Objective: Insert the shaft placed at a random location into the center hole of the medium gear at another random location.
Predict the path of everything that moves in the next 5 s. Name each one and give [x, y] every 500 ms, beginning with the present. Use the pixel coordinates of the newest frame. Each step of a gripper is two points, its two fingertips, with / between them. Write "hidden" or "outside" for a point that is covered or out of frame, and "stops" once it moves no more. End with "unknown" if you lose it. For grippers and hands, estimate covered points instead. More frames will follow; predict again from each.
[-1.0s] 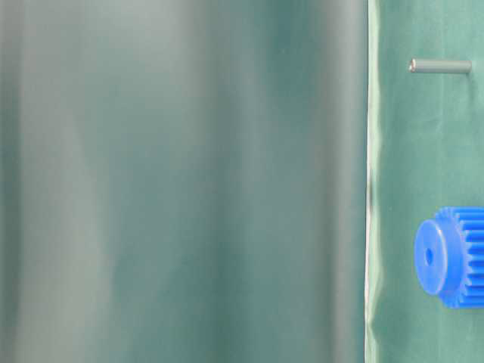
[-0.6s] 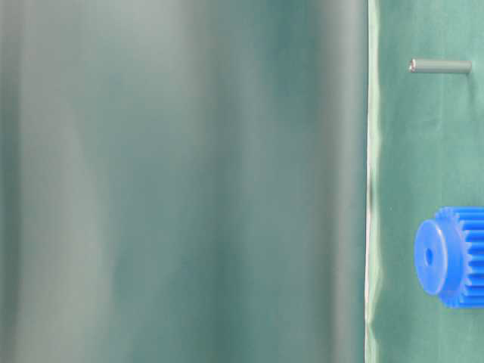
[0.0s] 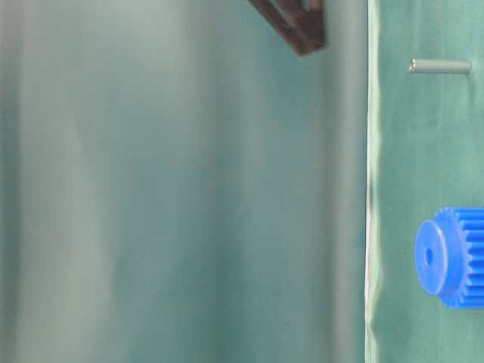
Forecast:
silver metal shaft: [440, 66] [440, 66] [440, 66] [439, 66] [380, 72] [354, 72] [352, 119] [355, 196] [357, 250] [373, 254] [411, 256]
black robot gripper: [321, 47]/[304, 53] [401, 66]/[377, 66] [434, 73]/[409, 69] [424, 73]/[415, 70] [361, 77]/[356, 75] [336, 78]/[330, 76] [334, 125]/[329, 121] [335, 202]/[330, 198] [336, 257]/[331, 253] [351, 262]/[346, 258] [392, 267]/[386, 261]

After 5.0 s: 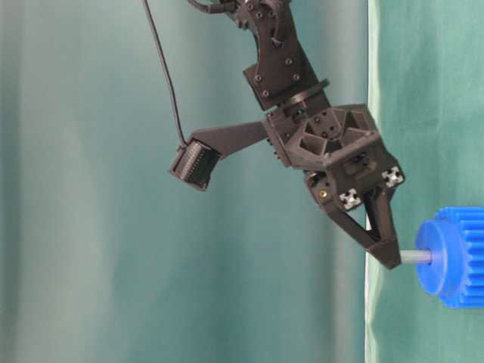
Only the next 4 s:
silver metal shaft: [414, 256] [429, 256] [437, 255] [442, 255] [445, 256] stops
black robot gripper: [394, 267]/[389, 262] [409, 265]/[404, 260] [416, 264]/[410, 259] [421, 266]/[412, 257] [428, 275]/[407, 252] [395, 277]/[373, 251] [345, 270]/[326, 245] [326, 228]/[308, 208] [292, 155]/[277, 141]

